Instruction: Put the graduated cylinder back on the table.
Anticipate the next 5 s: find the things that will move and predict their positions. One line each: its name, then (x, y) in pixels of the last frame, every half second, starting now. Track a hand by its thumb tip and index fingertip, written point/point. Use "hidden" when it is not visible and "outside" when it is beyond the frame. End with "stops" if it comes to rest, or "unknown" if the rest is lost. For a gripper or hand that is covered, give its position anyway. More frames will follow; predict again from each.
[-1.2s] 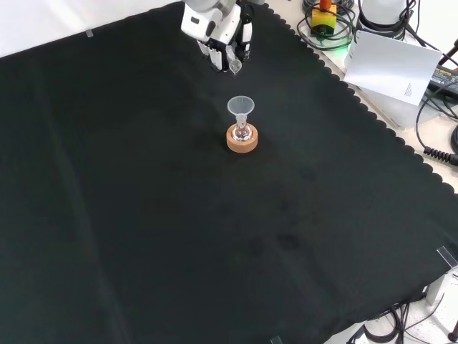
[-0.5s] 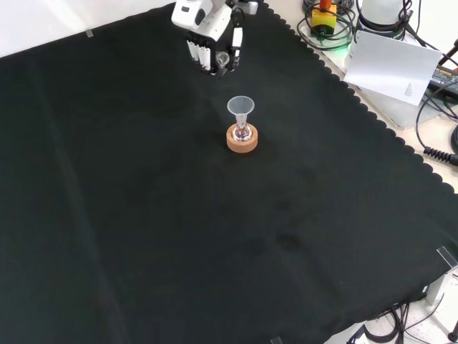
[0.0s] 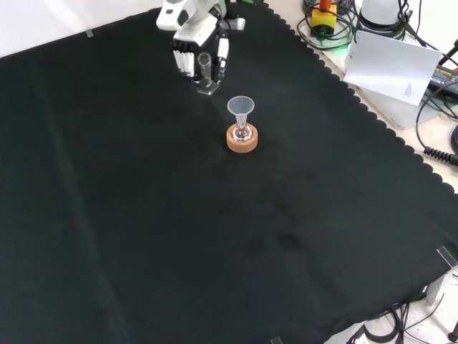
clear graduated cylinder: (206, 74) (185, 84) (171, 92) (160, 101) (156, 107) stops
five-fingered robot hand: (218, 78)/(200, 80) (196, 91)/(177, 94) (183, 100)/(165, 105) (172, 111)/(154, 114) (167, 118)/(150, 120) (168, 117)/(150, 121) (169, 117)/(149, 121) (170, 115)/(148, 121) (172, 111)/(144, 118) (174, 93)/(138, 97) (175, 82)/(134, 85)

